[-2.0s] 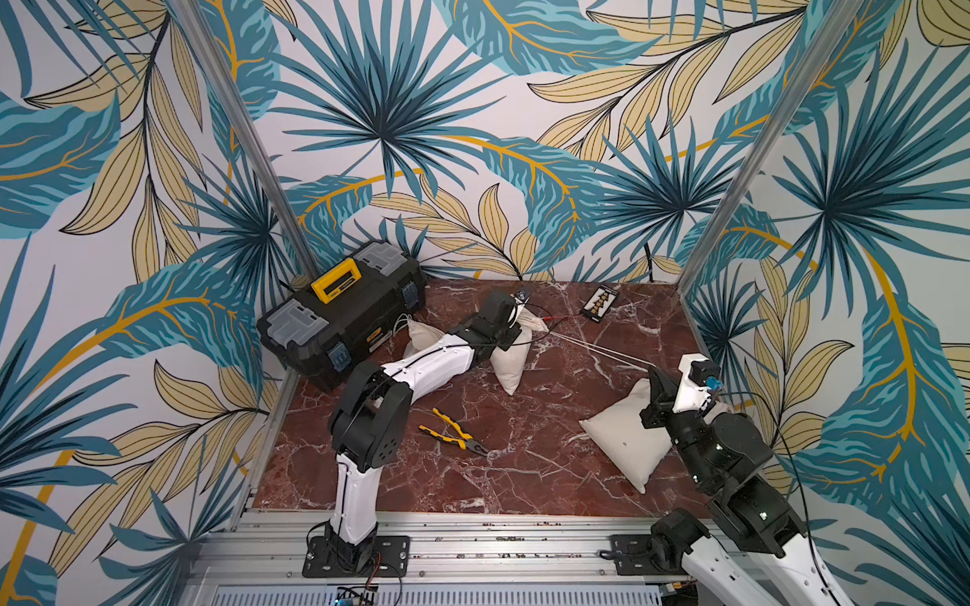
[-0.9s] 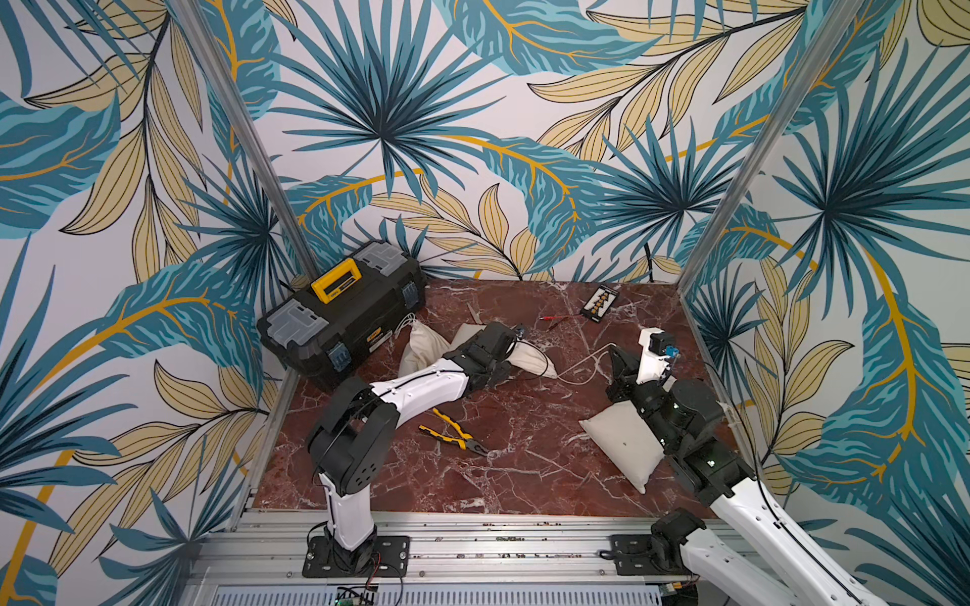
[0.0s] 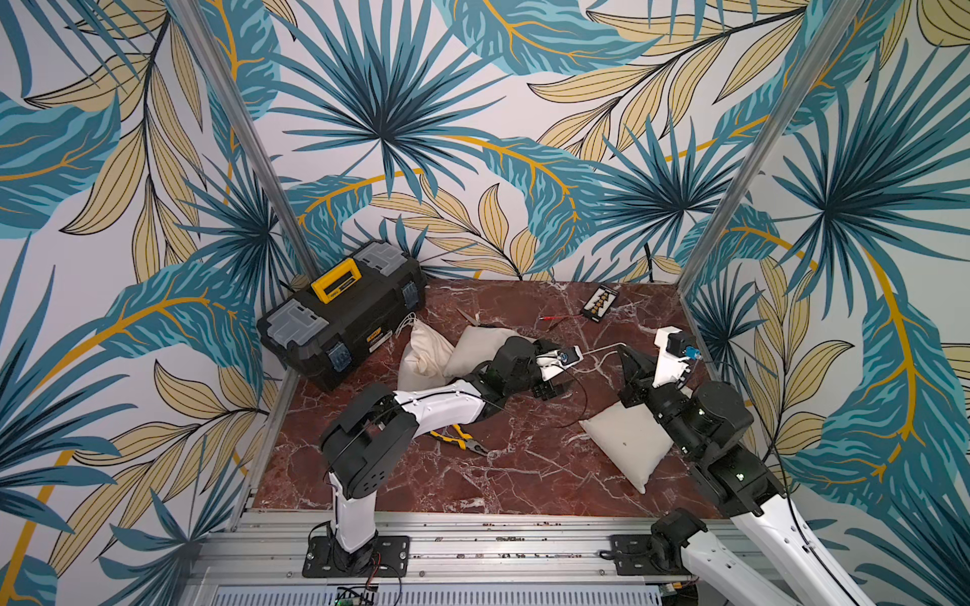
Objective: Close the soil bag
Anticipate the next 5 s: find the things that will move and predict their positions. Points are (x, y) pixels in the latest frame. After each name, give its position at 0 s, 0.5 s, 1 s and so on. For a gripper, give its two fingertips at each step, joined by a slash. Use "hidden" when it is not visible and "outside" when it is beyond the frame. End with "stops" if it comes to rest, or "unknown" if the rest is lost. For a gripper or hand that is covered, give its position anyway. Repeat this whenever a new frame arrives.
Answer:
cream drawstring soil bag: (494, 351) (497, 351) (500, 351) (513, 354) (524, 358) (520, 361) (514, 363) (508, 361) (482, 338) (432, 323) (461, 333)
robot's left gripper: (563, 350)/(577, 381) (574, 349)/(579, 359) (570, 343)/(571, 345) (576, 338)/(578, 340) (581, 342)/(584, 345) (564, 339)/(568, 344) (556, 339)/(561, 343) (534, 331)/(541, 335) (480, 312)/(485, 314) (414, 304)/(427, 309) (427, 313)/(460, 329)
robot's right gripper: (617, 346)/(618, 346) (621, 347)/(622, 346) (640, 363)/(641, 363) (662, 385)/(663, 385) (671, 391)/(672, 391) (664, 394)/(665, 393) (665, 396)/(666, 396) (673, 390)/(674, 390) (638, 370)/(639, 370) (576, 352)/(581, 349) (625, 358)/(666, 353)

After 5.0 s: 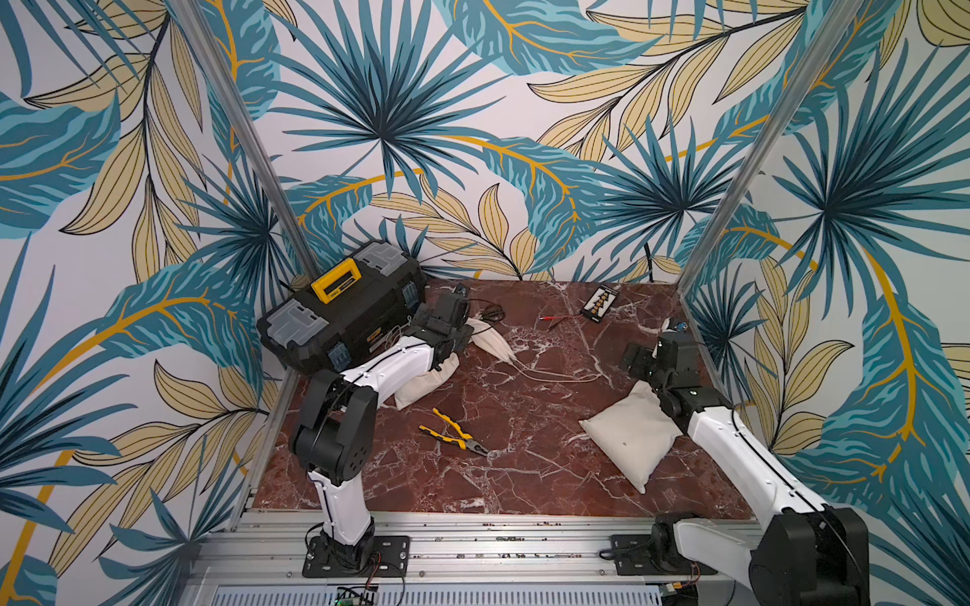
cream drawstring soil bag: (641, 429) (641, 429) (624, 420) (597, 396) (569, 371) (539, 348) (528, 345) (527, 346) (527, 347) (528, 349) (534, 357)
robot's left gripper: (426, 313)/(460, 329) (428, 309)/(465, 323) (456, 322)/(491, 335) (510, 325)/(537, 335) (536, 326)/(544, 327) (529, 306)/(531, 307) (518, 305)/(522, 308) (516, 303)/(520, 306) (517, 304)/(520, 307) (514, 303)/(517, 306) (499, 303)/(504, 307)
robot's right gripper: (625, 358)/(666, 353) (629, 392)/(666, 392) (610, 376)/(611, 376) (560, 352)/(561, 351) (541, 355)/(542, 355) (557, 348)/(581, 331) (572, 355)/(600, 331) (577, 339)/(601, 313) (569, 324)/(590, 298) (572, 309)/(573, 308) (597, 314)/(598, 313)

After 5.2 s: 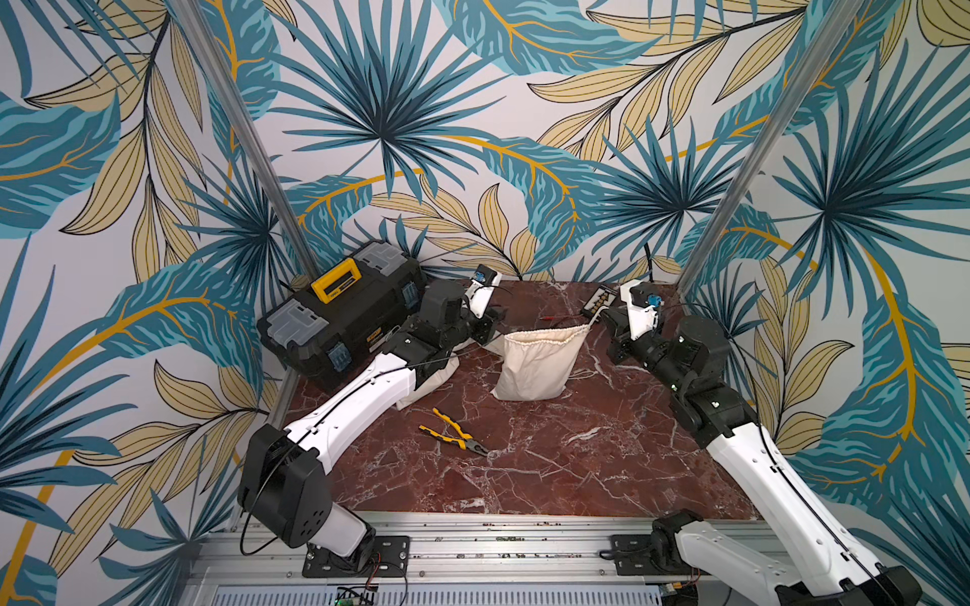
cream drawstring soil bag: (538, 362) (540, 365) (540, 368) (538, 365) (537, 362) (524, 361) (486, 363) stops
robot's left gripper: (494, 301)/(510, 311) (556, 311)/(575, 341) (582, 315)/(589, 328) (571, 310)/(574, 314) (562, 311)/(565, 315) (516, 304)/(519, 307) (500, 311)/(504, 315) (526, 316)/(530, 320) (495, 324)/(502, 330) (488, 329)/(496, 334) (483, 334)/(501, 350)
robot's right gripper: (598, 308)/(599, 307) (585, 301)/(586, 300) (583, 302)/(584, 301) (623, 317)/(624, 316) (657, 348)/(658, 347) (612, 338)/(613, 337) (586, 328)/(586, 327) (622, 348)/(623, 348) (629, 354)/(630, 354) (636, 367)/(637, 366) (629, 346)/(630, 346)

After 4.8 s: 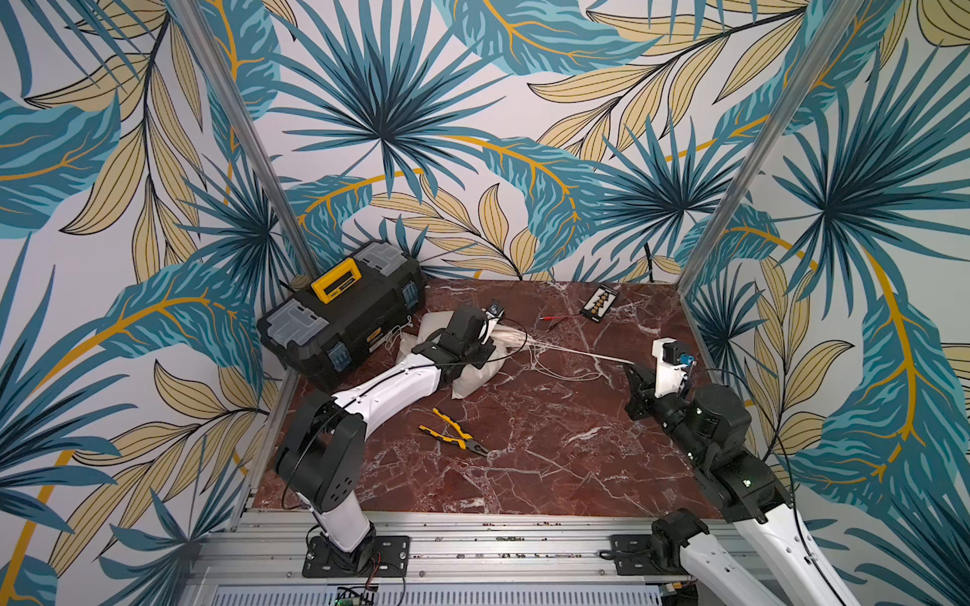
cream drawstring soil bag: (480, 359) (494, 367) (513, 384) (518, 388) (517, 385) (518, 387) (518, 388) (514, 388) (507, 378) (500, 366) (481, 350)
robot's left gripper: (476, 332)/(487, 340) (507, 332)/(529, 358) (565, 351)/(581, 394) (590, 364)/(596, 381) (585, 368)/(586, 370) (575, 365)/(578, 369) (569, 363)/(572, 367) (554, 362)/(558, 365) (540, 341)/(545, 345) (496, 330)/(504, 335) (467, 311)/(470, 313)
robot's right gripper: (626, 363)/(627, 362) (620, 343)/(621, 342) (622, 338)/(623, 337) (622, 338)/(623, 337) (650, 358)/(651, 357) (663, 383)/(664, 383) (660, 390)/(661, 389) (651, 390)/(652, 390) (645, 364)/(646, 364) (642, 294)/(643, 293) (641, 315)/(642, 315)

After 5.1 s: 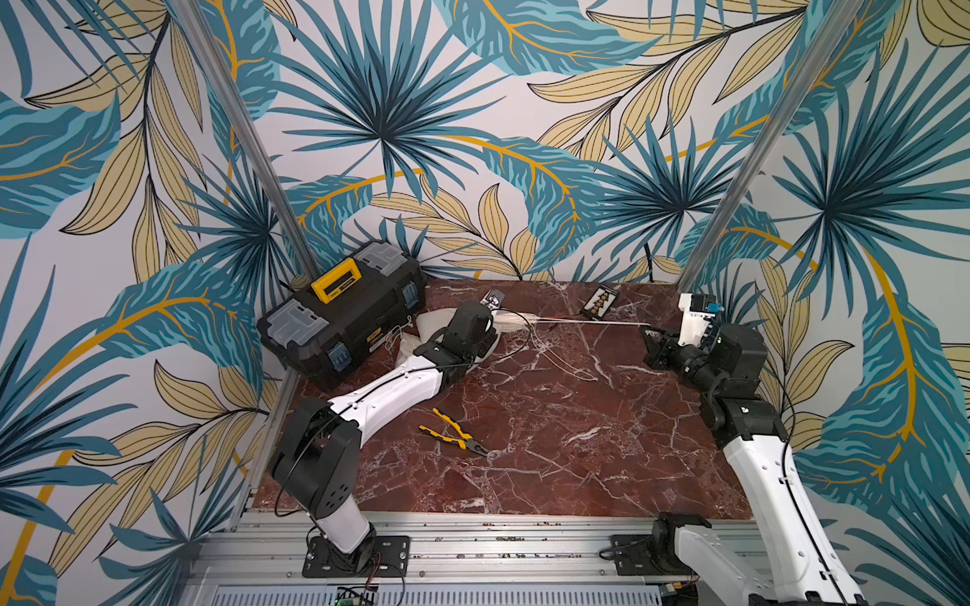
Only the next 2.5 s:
cream drawstring soil bag: (474, 345) (483, 361) (495, 378) (507, 397) stops
robot's left gripper: (472, 319)/(476, 321) (482, 346)/(493, 355) (467, 353)/(500, 379) (361, 364)/(404, 363) (368, 377)/(408, 380) (369, 354)/(408, 357)
robot's right gripper: (645, 327)/(646, 326) (645, 362)/(649, 362) (653, 356)/(697, 355) (640, 378)/(681, 376) (640, 373)/(681, 369) (640, 364)/(681, 360)

